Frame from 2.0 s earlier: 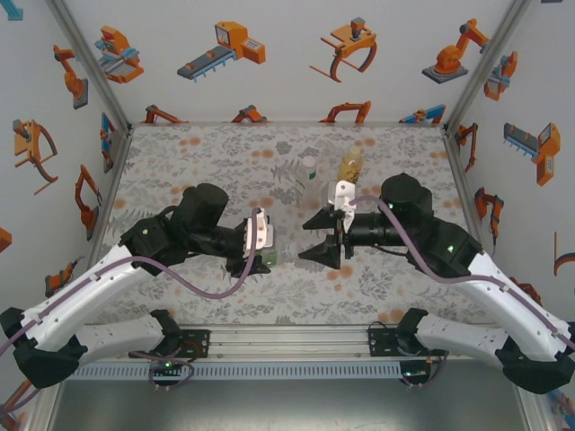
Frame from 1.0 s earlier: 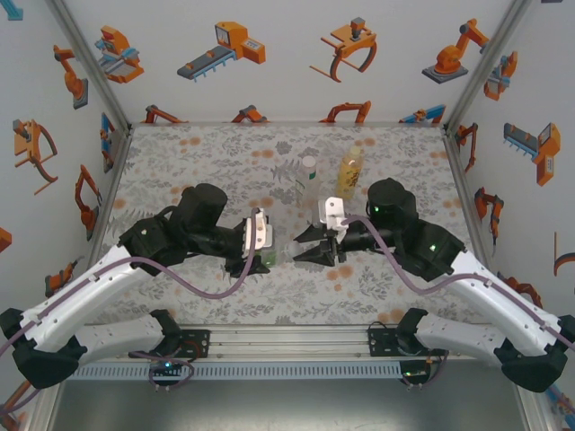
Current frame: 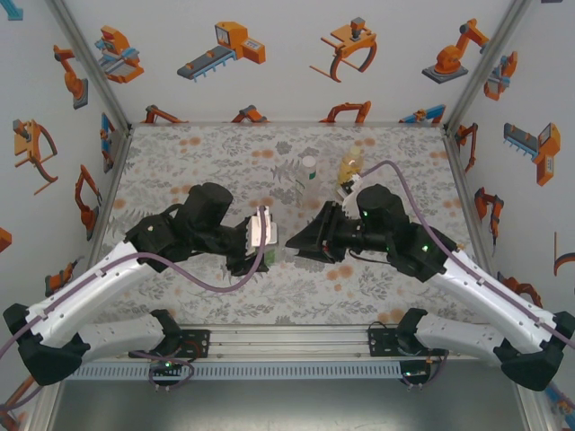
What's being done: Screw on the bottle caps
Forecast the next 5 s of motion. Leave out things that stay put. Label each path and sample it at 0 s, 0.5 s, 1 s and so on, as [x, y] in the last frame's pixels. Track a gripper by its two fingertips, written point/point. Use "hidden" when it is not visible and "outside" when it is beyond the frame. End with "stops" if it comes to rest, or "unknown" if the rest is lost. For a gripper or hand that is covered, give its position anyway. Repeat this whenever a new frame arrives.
clear bottle with green label: [277, 253] [279, 253] [279, 254] [279, 254] [279, 255] [279, 253] [279, 251] [280, 249] [282, 247] [284, 241] [285, 213]
robot's left gripper: [277, 244]/[277, 265] [281, 244]/[280, 265] [282, 245]/[281, 267] [282, 245]/[281, 267] [282, 246]/[281, 268] [281, 245]/[280, 266] [280, 241]/[281, 262] [280, 239]/[281, 260] [280, 234]/[281, 265] [273, 233]/[274, 266] [264, 236]/[267, 269]
robot's right gripper: [295, 228]/[301, 235] [297, 216]/[308, 225] [303, 224]/[312, 211] [295, 253]/[295, 231] [294, 258]/[293, 240] [291, 247]/[293, 233] [297, 224]/[303, 226] [302, 223]/[307, 231] [301, 226]/[307, 234] [294, 207]/[306, 209] [280, 181]/[292, 179]

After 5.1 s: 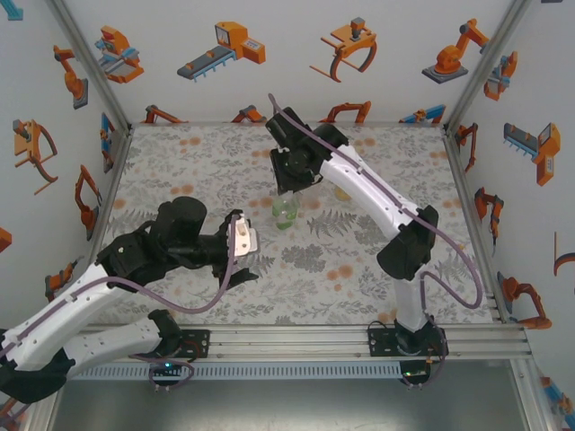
clear bottle with green label: [286, 207] [279, 200] [273, 196] [269, 195] stops
robot's left gripper: [262, 237]/[265, 270] [253, 240]/[259, 273] [249, 239]/[257, 272] [249, 238]/[256, 271] [248, 238]/[256, 271] [249, 231]/[262, 269] [239, 212]/[262, 241] [196, 196]/[228, 208] [167, 212]/[199, 214] [169, 206]/[199, 206] [166, 204]/[195, 202]
robot's right gripper: [278, 177]/[289, 175] [267, 173]/[278, 170] [260, 168]/[270, 165] [258, 167]/[268, 163] [255, 166]/[268, 162] [256, 157]/[273, 152] [305, 148]/[343, 136] [378, 191]/[415, 187] [396, 212]/[428, 216] [393, 198]/[423, 203] [387, 202]/[417, 206]

